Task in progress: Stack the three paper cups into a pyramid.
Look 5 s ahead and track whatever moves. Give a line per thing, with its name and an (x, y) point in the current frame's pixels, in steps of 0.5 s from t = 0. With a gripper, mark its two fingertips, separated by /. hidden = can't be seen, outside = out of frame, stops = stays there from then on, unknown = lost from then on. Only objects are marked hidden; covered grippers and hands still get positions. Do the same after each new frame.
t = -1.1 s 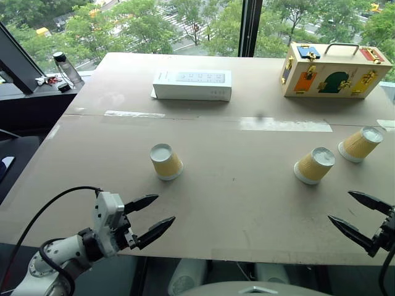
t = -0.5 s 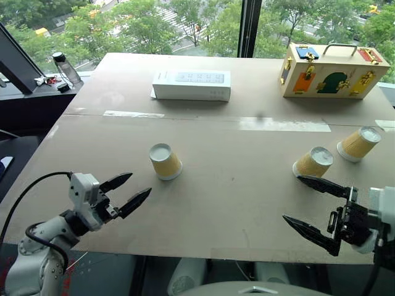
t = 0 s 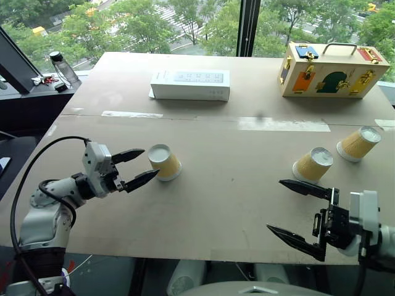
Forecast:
yellow paper cup: (165, 162) (165, 163) (187, 148) (218, 143) (226, 152) stops
yellow paper cup: (314, 166) (314, 166) (314, 166) (314, 166) (314, 166) (314, 166) (307, 161) (298, 154) (265, 151) (256, 157) (252, 160)
left gripper: (145, 150)/(160, 170) (169, 144)/(178, 160) (192, 130)/(200, 145) (225, 126)/(232, 141) (231, 131)/(239, 150) (206, 136)/(211, 163) (203, 150)/(209, 179) (195, 154)/(203, 182) (177, 162)/(188, 188) (167, 167)/(178, 193) (172, 164)/(183, 193)
right gripper: (279, 181)/(267, 225) (283, 184)/(267, 224) (293, 185)/(272, 222) (316, 190)/(288, 219) (325, 181)/(293, 206) (346, 151)/(311, 165) (331, 146)/(301, 157) (316, 138)/(290, 148) (274, 132)/(255, 147) (260, 138)/(241, 157) (283, 136)/(262, 153)

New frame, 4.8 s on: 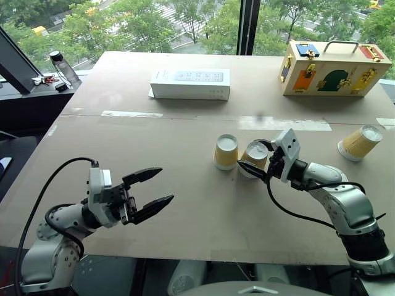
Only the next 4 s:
yellow paper cup: (359, 144) (358, 143) (359, 142) (364, 144) (311, 110) (264, 124) (245, 131) (248, 133) (250, 134)
left gripper: (162, 169)/(174, 195) (187, 157)/(196, 190) (204, 150)/(210, 189) (210, 144)/(220, 181) (186, 138)/(202, 164) (159, 161)/(172, 188) (149, 169)/(161, 197) (148, 168)/(160, 193) (146, 168)/(159, 190)
right gripper: (254, 140)/(237, 161) (325, 131)/(300, 142) (366, 126)/(345, 128) (375, 126)/(358, 130) (326, 90)/(307, 99) (269, 101)/(255, 118) (248, 105)/(234, 130) (276, 130)/(261, 157) (305, 155)/(289, 181)

